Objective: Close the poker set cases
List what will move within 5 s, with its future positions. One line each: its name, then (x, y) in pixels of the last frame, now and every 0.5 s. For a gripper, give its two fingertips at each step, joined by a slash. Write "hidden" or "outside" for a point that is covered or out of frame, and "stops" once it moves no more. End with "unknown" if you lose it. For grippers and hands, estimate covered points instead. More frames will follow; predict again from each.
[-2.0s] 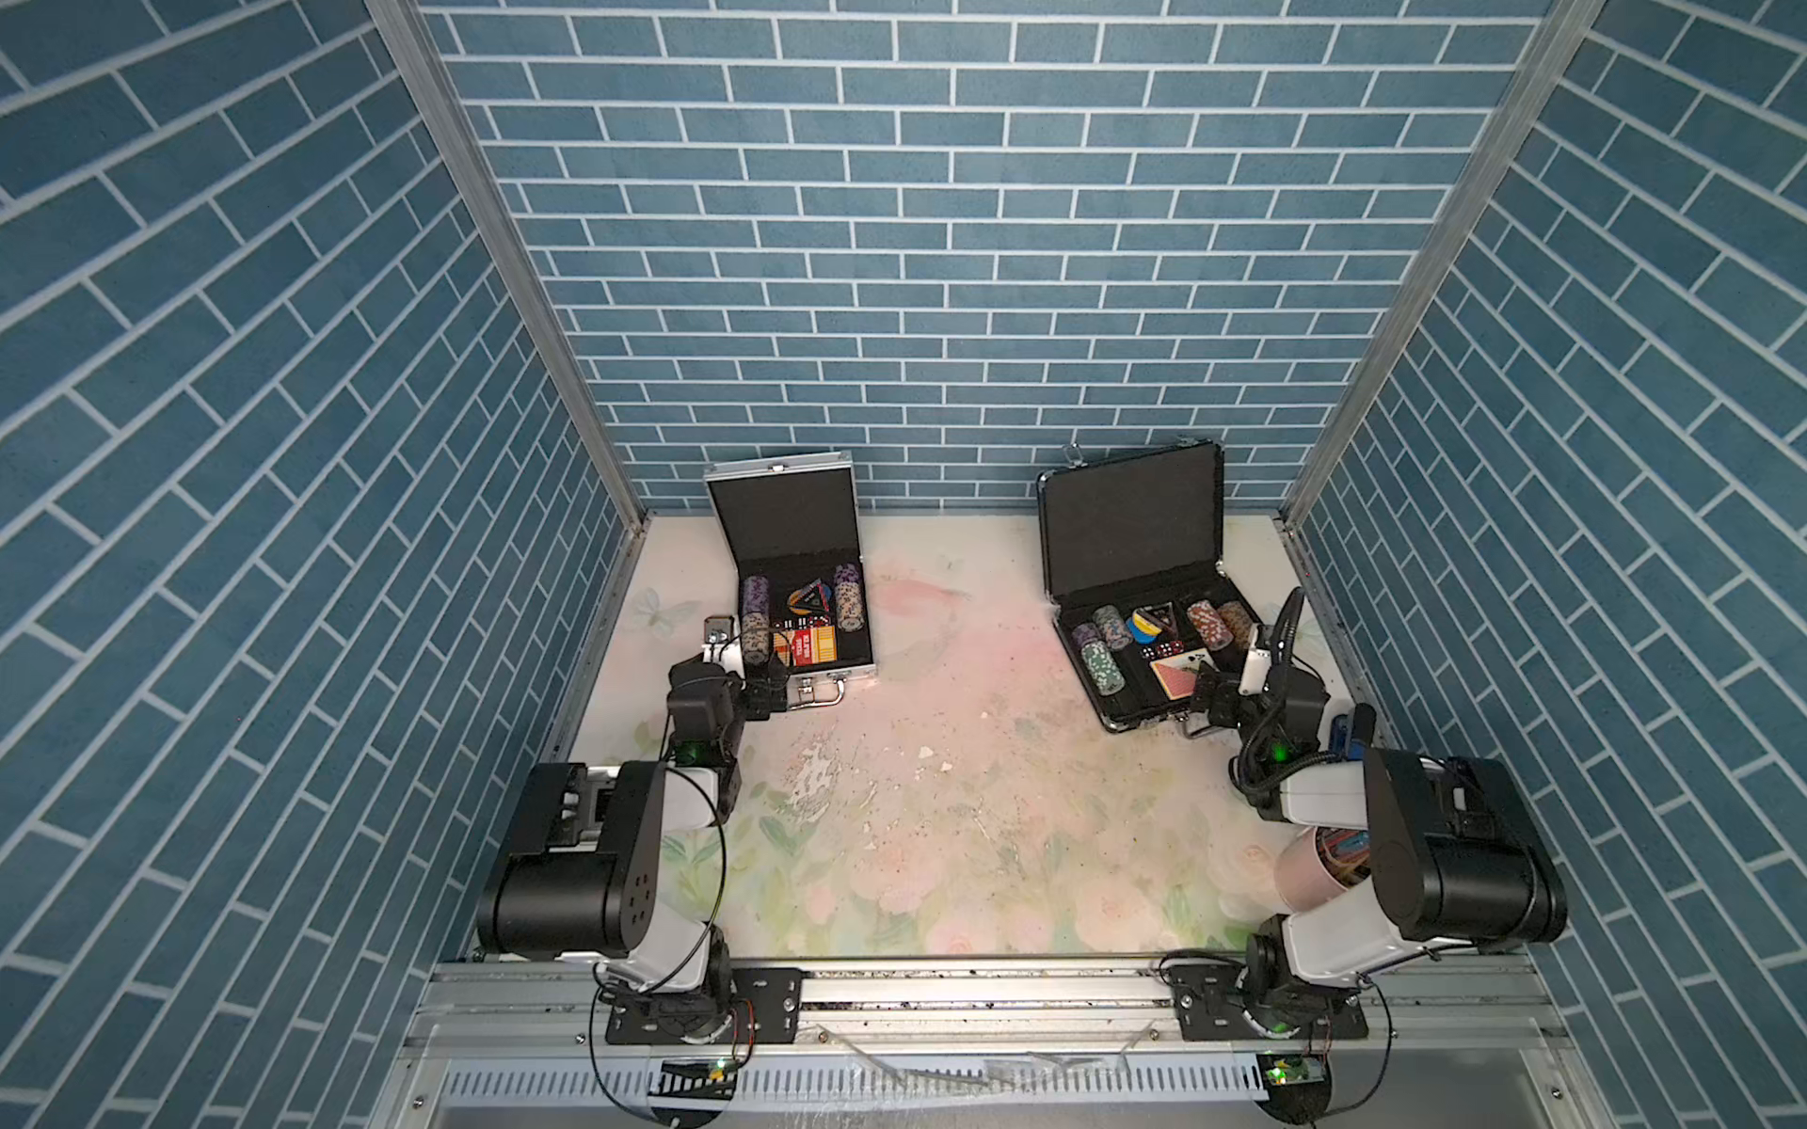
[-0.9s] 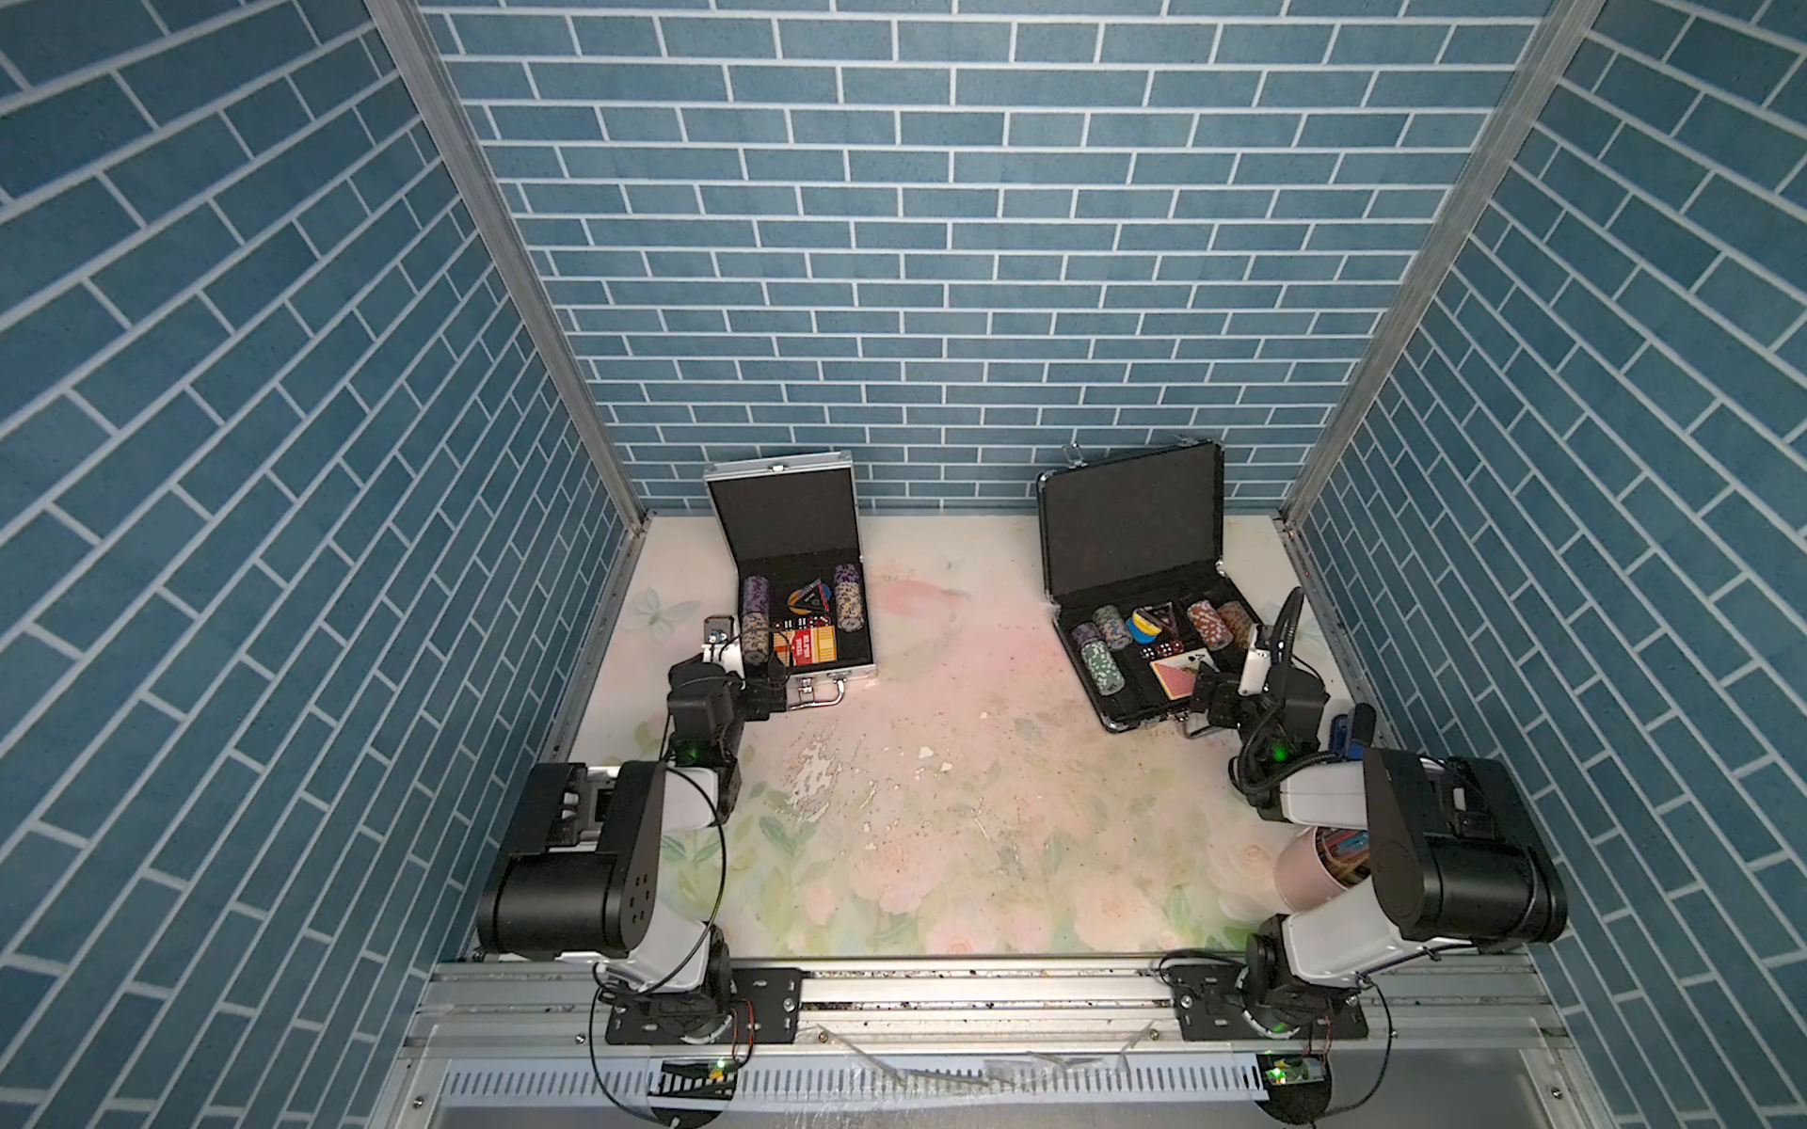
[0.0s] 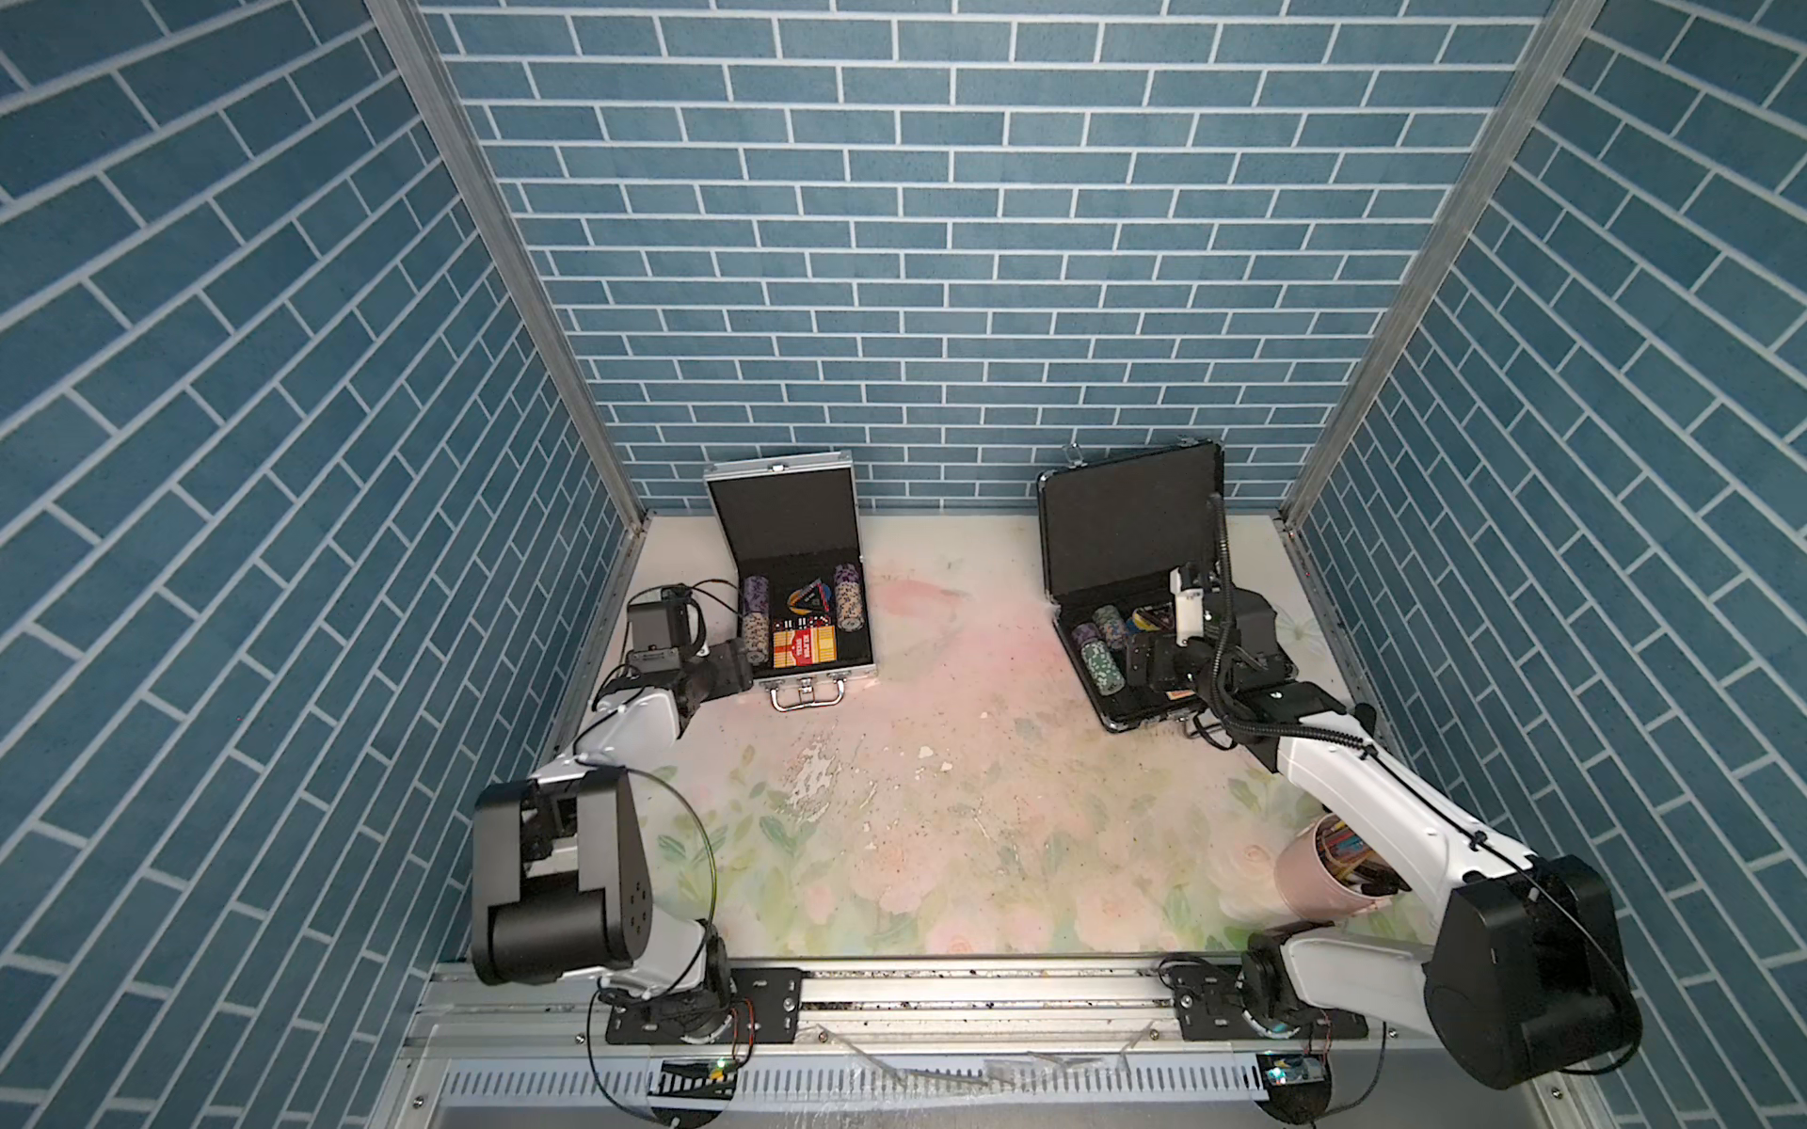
small silver poker case: (796, 576) (796, 576) (796, 576) (798, 577) (813, 587) (853, 613) (891, 627) (925, 645) (964, 697) (977, 740) (968, 766)
left gripper: (742, 649)/(751, 680) (742, 643)/(751, 674) (742, 641)/(749, 672) (744, 641)/(750, 672) (764, 652)/(769, 683) (800, 683)/(803, 714) (832, 695)/(835, 727) (859, 713)/(859, 744) (884, 772)/(882, 803) (891, 817)/(888, 849) (883, 840)/(880, 874)
right gripper: (1126, 649)/(1126, 680) (1087, 644)/(1090, 677) (1085, 644)/(1088, 677) (1079, 649)/(1082, 682) (1052, 661)/(1057, 694) (975, 677)/(976, 704) (967, 682)/(969, 710) (993, 706)/(996, 734) (1032, 768)/(1034, 798) (1056, 803)/(1057, 833) (1067, 806)/(1065, 833)

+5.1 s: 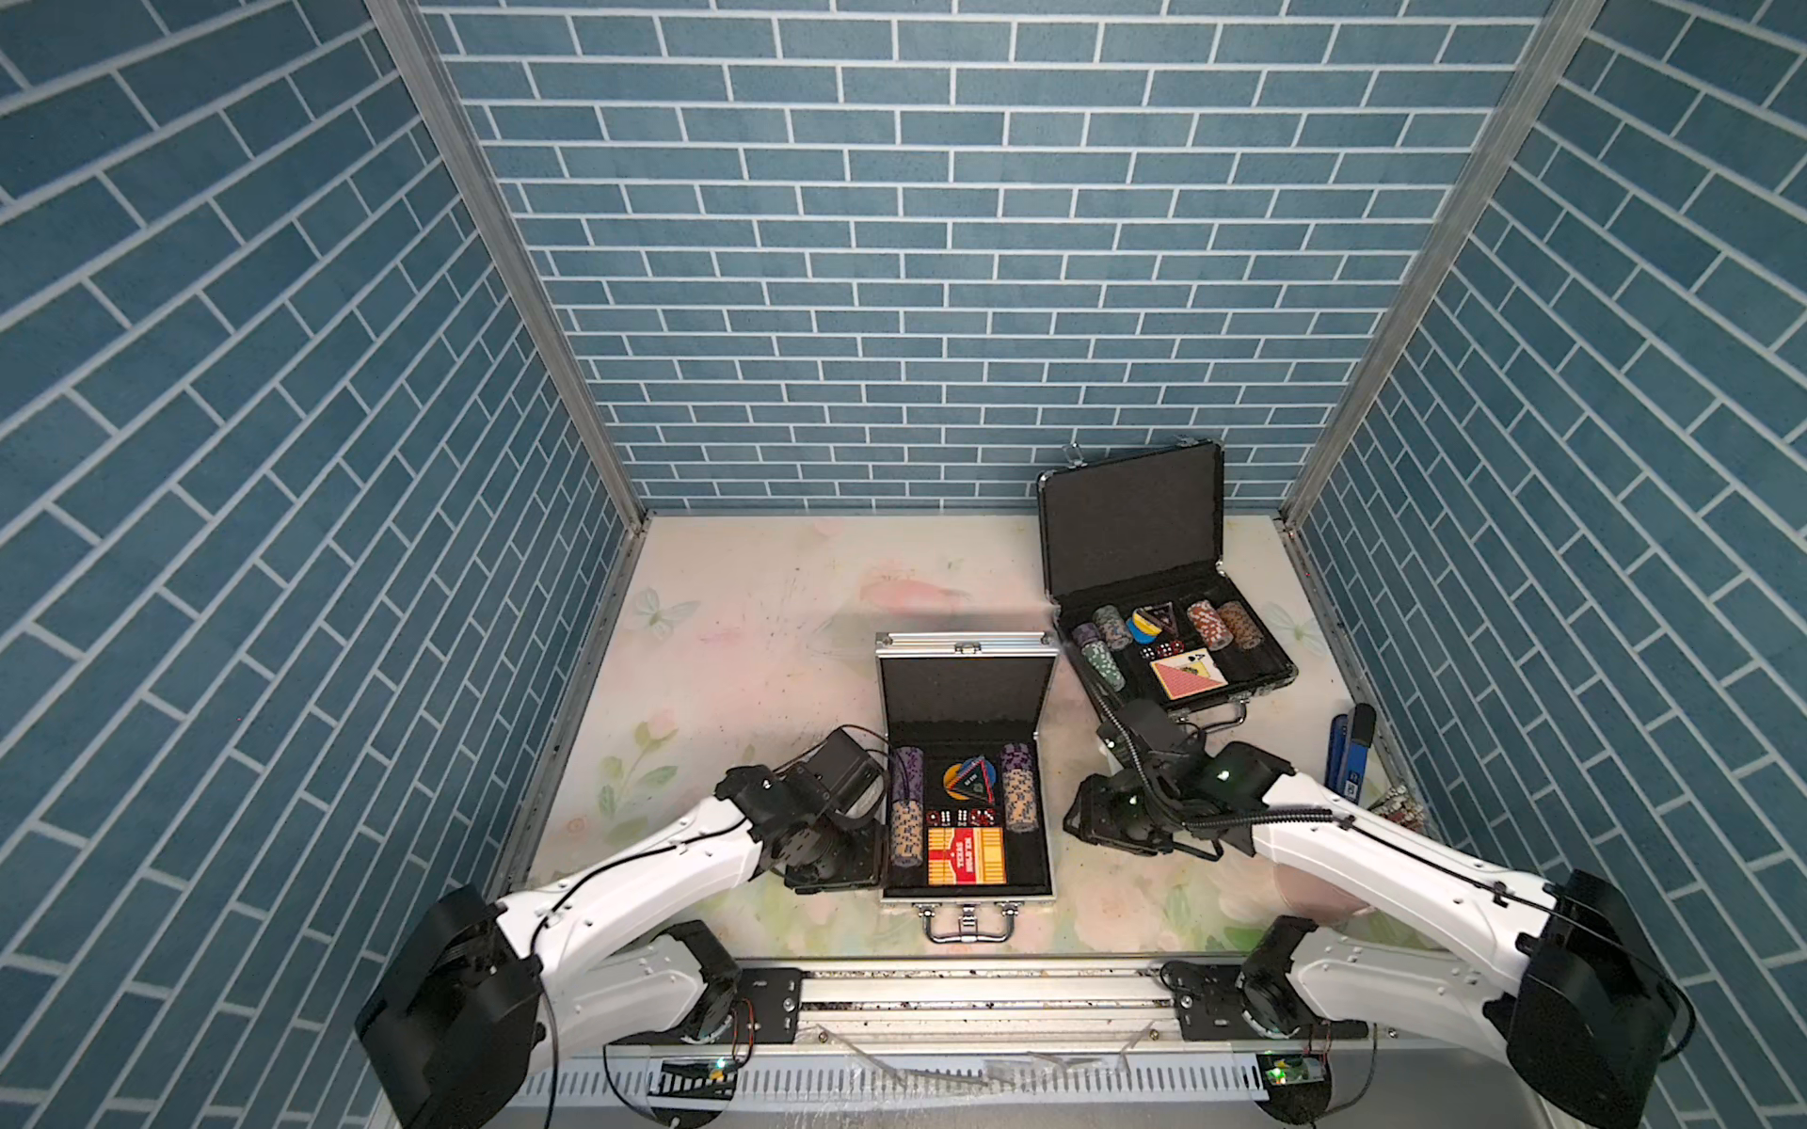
small silver poker case: (966, 773) (966, 773) (966, 773) (967, 795) (968, 816) (968, 816) (954, 807) (946, 799) (947, 794) (945, 789) (938, 774)
left gripper: (881, 847)/(878, 881) (864, 790)/(870, 824) (850, 759)/(858, 790) (844, 756)/(853, 787) (839, 754)/(847, 785) (884, 804)/(887, 835) (918, 821)/(920, 855) (926, 813)/(929, 847) (933, 804)/(935, 838) (933, 799)/(936, 833) (917, 769)/(919, 802)
right gripper: (1070, 807)/(1067, 833) (1115, 649)/(1121, 680) (1036, 593)/(1048, 612) (1043, 658)/(1055, 677) (1050, 723)/(1062, 742) (1031, 762)/(1042, 782) (994, 737)/(1008, 756) (985, 708)/(999, 728) (1016, 793)/(1033, 812) (1007, 819)/(1025, 838) (994, 796)/(1013, 815)

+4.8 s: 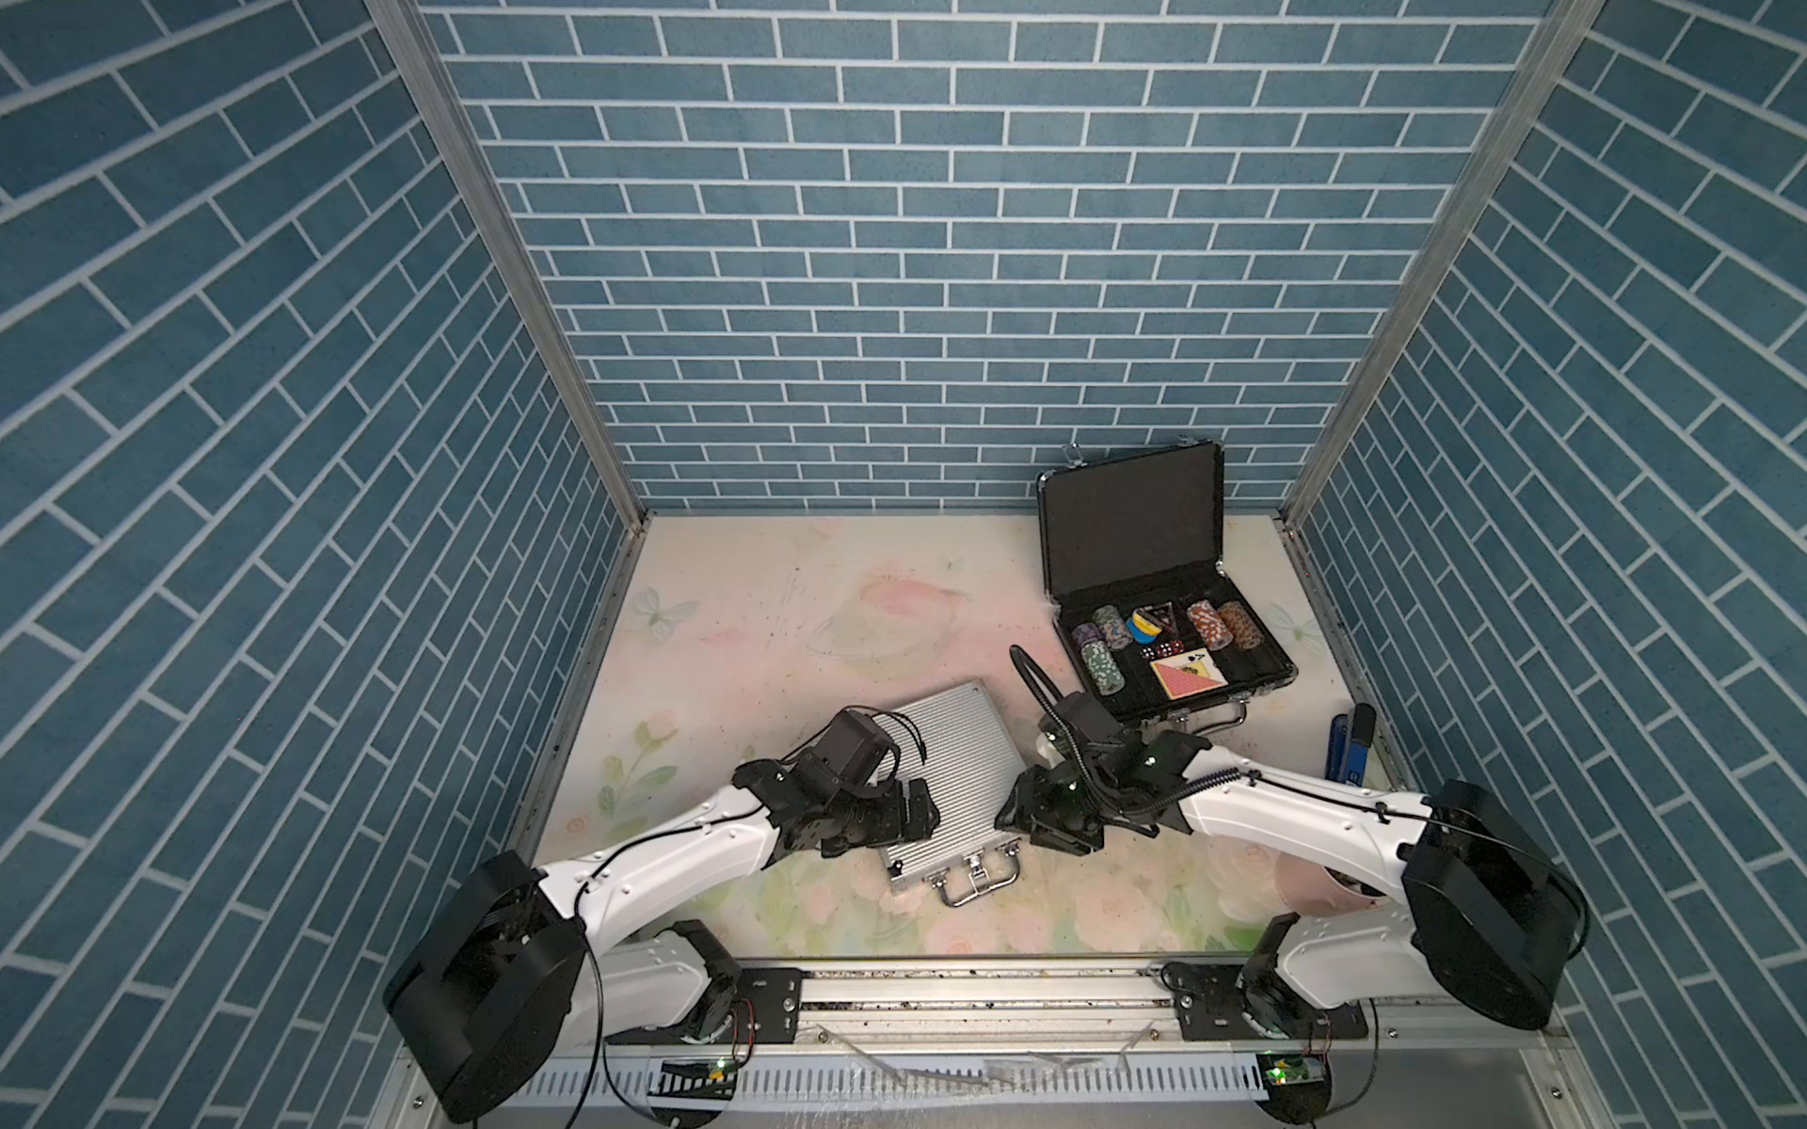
small silver poker case: (943, 785) (929, 754) (906, 742) (909, 743) (915, 748) stops
left gripper: (932, 796)/(935, 830) (887, 714)/(889, 748) (887, 663)/(887, 694) (884, 675)/(884, 706) (886, 686)/(886, 717) stops
right gripper: (997, 816)/(1016, 835) (988, 756)/(1005, 773) (974, 731)/(991, 748) (989, 775)/(1006, 795) (997, 802)/(1013, 822) (995, 804)/(1012, 824) (999, 804)/(1016, 824) (999, 804)/(1016, 824) (979, 763)/(996, 783) (995, 791)/(1012, 811) (999, 804)/(1016, 823)

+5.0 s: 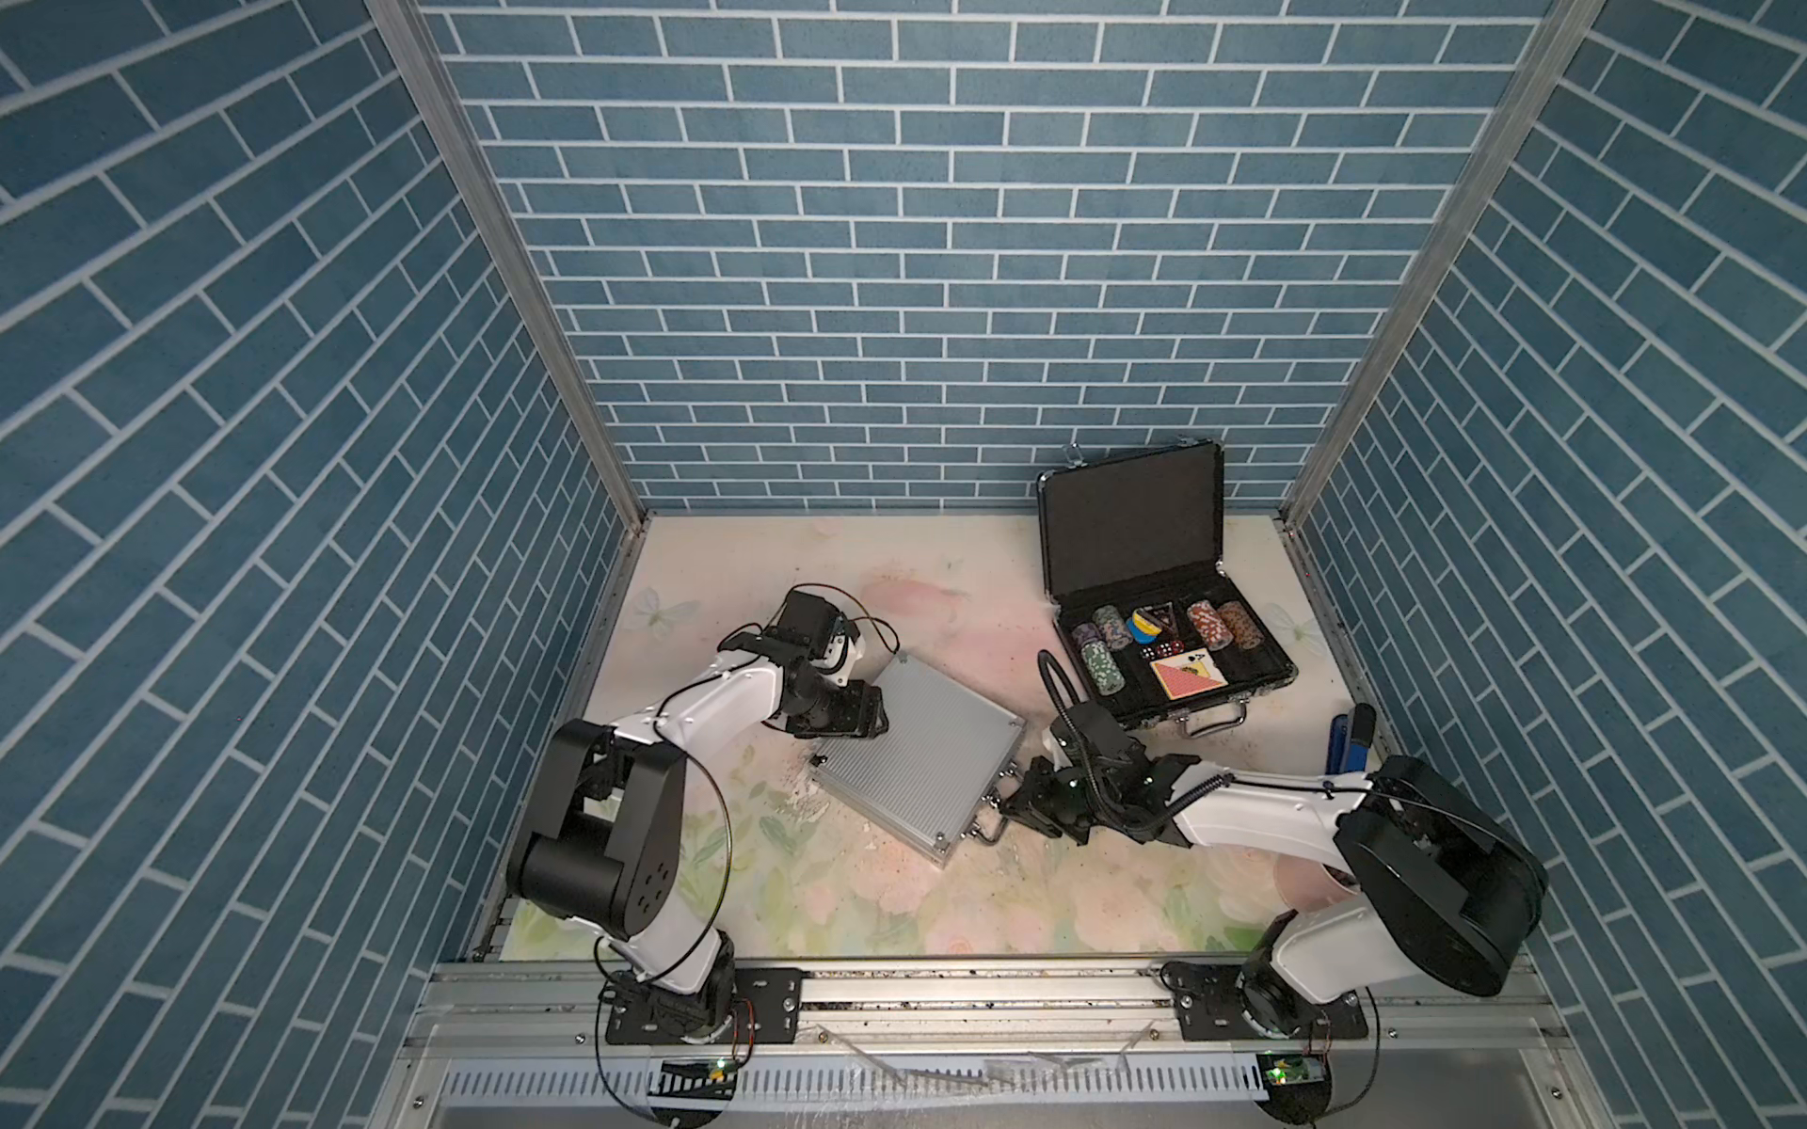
small silver poker case: (920, 756) (920, 756) (918, 756) (918, 756) (920, 756) (939, 744) (924, 725) (897, 722) (864, 717) (817, 711) (802, 708)
left gripper: (884, 700)/(884, 731) (884, 700)/(884, 731) (883, 705)/(883, 736) (881, 728)/(881, 761) (891, 765)/(893, 799) (914, 737)/(919, 771) (905, 686)/(907, 720) (879, 686)/(882, 720) (839, 688)/(844, 722) (811, 690)/(815, 724) (864, 675)/(861, 713)
right gripper: (999, 804)/(1016, 824) (994, 803)/(1011, 823) (990, 787)/(1007, 806) (1015, 727)/(1030, 745) (989, 691)/(1005, 707) (983, 693)/(1000, 710) (968, 711)/(988, 728) (947, 718)/(967, 735) (911, 711)/(931, 726) (864, 700)/(883, 714) (909, 704)/(930, 718)

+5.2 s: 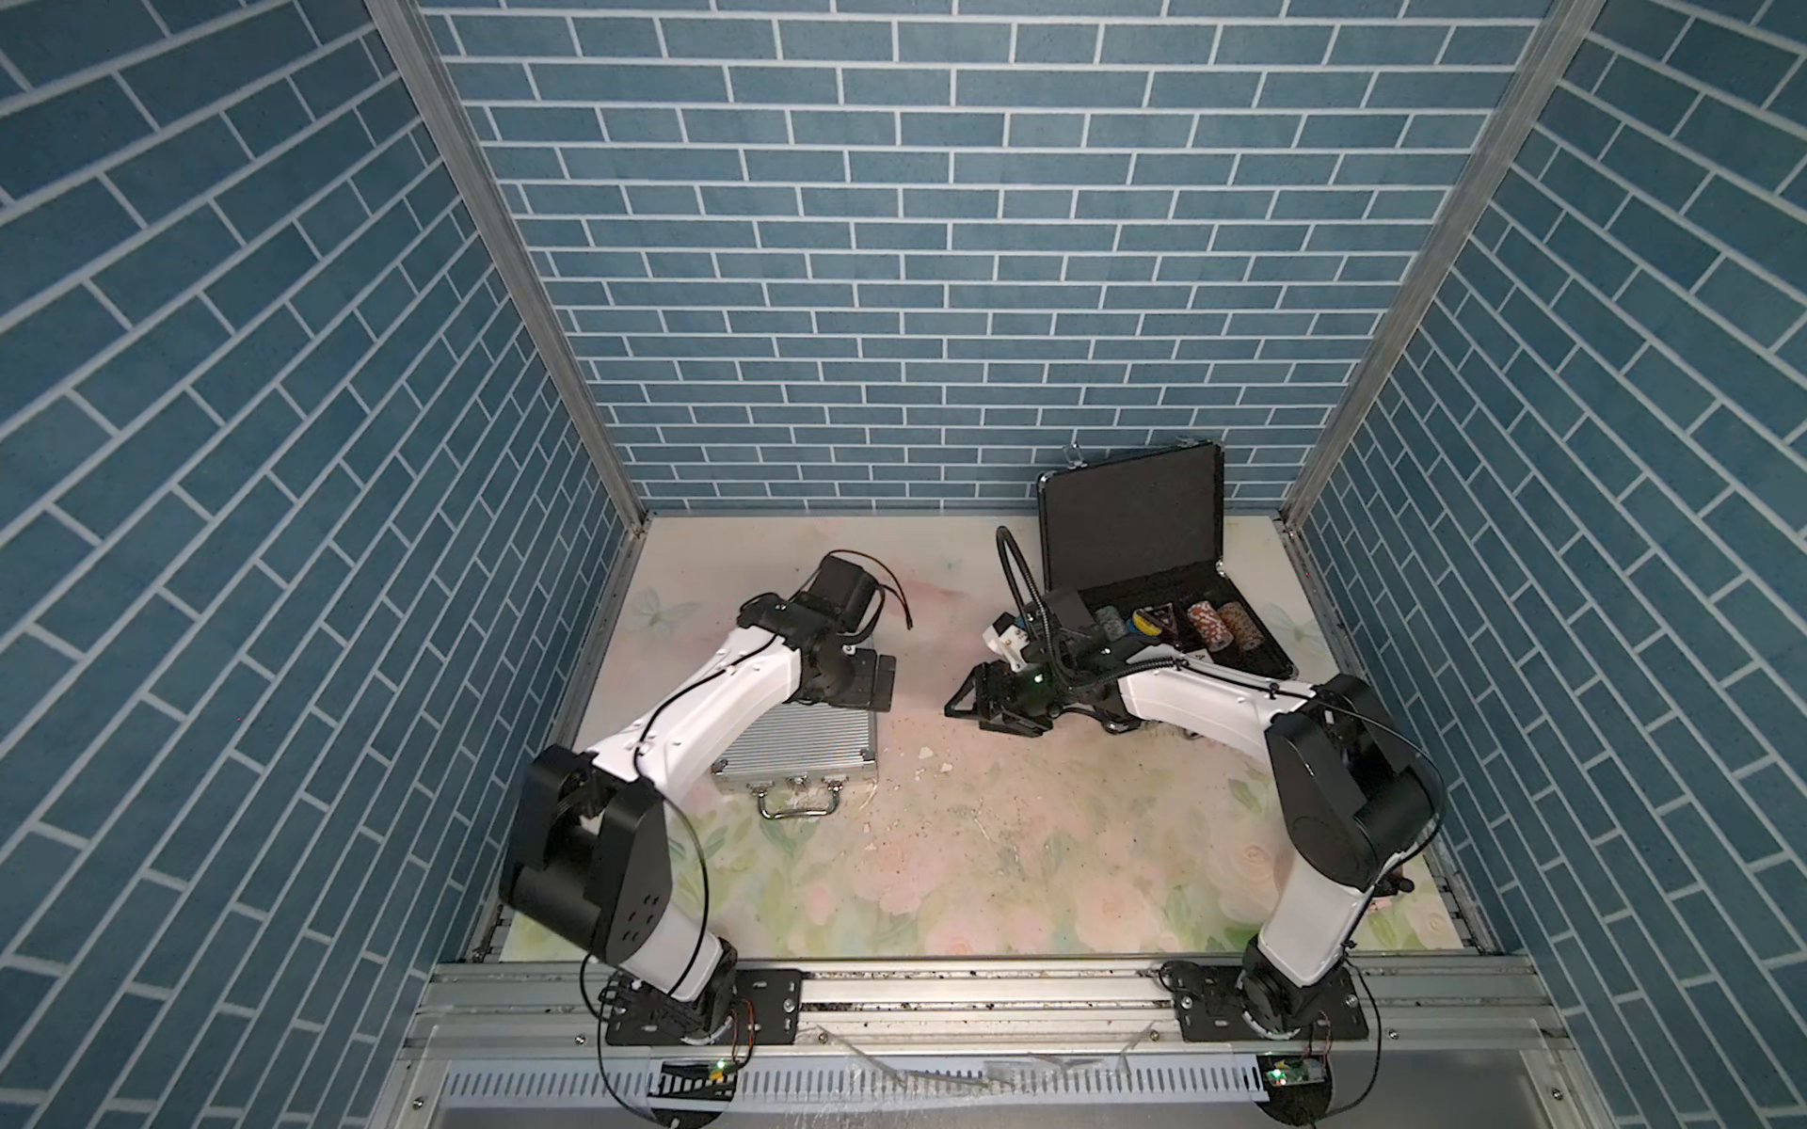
small silver poker case: (802, 708) (800, 708) (771, 708) (708, 708) (673, 708) stops
large black poker case: (1155, 584) (1155, 584) (1155, 584) (1155, 584) (1155, 584) (1155, 584) (1155, 584) (1155, 584) (1155, 584) (1144, 596) (1117, 614)
left gripper: (895, 666)/(889, 706) (902, 682)/(895, 718) (876, 688)/(868, 722) (811, 682)/(805, 717) (784, 672)/(780, 708) (793, 660)/(792, 696) (805, 652)/(805, 686) (854, 666)/(855, 697) (868, 667)/(871, 698) (871, 669)/(872, 700) (900, 684)/(900, 717)
right gripper: (943, 708)/(966, 723) (954, 723)/(974, 737) (959, 729)/(979, 744) (957, 725)/(977, 742) (957, 725)/(977, 742) (985, 713)/(994, 734) (1022, 697)/(1016, 723) (1073, 690)/(1074, 719) (1074, 685)/(1077, 716) (1055, 687)/(1056, 718) (1010, 697)/(1008, 726)

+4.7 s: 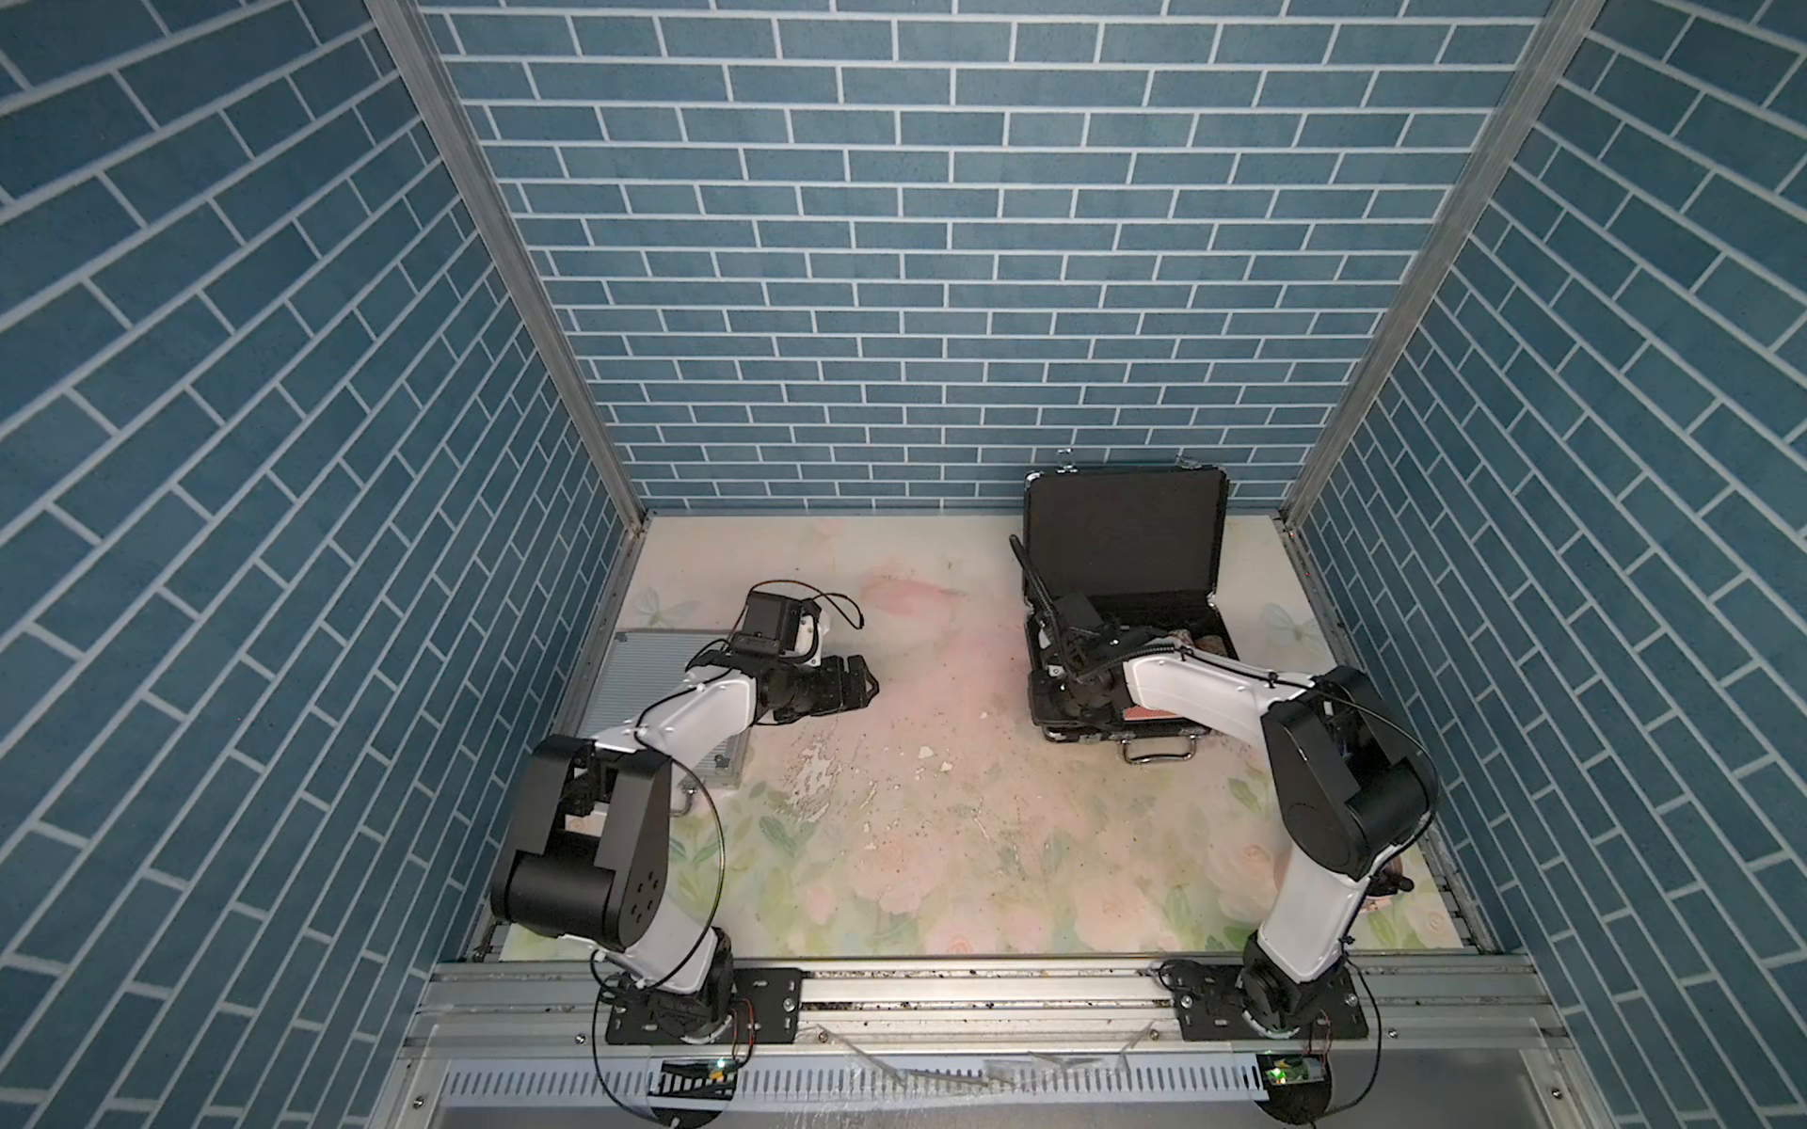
large black poker case: (1132, 607) (1107, 618) (1107, 618) (1107, 618) (1107, 618) (1109, 620) (1101, 621) (1064, 639) (1033, 668) (996, 711) (988, 736)
left gripper: (872, 669)/(872, 700) (918, 694)/(918, 728) (992, 699)/(987, 731) (1011, 704)/(1004, 735) (1021, 708)/(1013, 739) (1023, 708)/(1015, 739) (1011, 708)/(1003, 739) (972, 733)/(963, 764) (929, 771)/(923, 802) (896, 826)/(890, 857) (885, 854)/(879, 885)
right gripper: (1033, 692)/(1033, 723) (994, 700)/(991, 728) (1098, 702)/(1098, 726) (1162, 698)/(1162, 722) (1211, 695)/(1210, 721) (1210, 704)/(1207, 729) (1197, 711)/(1194, 736) (1165, 727)/(1162, 755) (1131, 767)/(1130, 795) (1101, 803)/(1101, 834) (1095, 835)/(1098, 866)

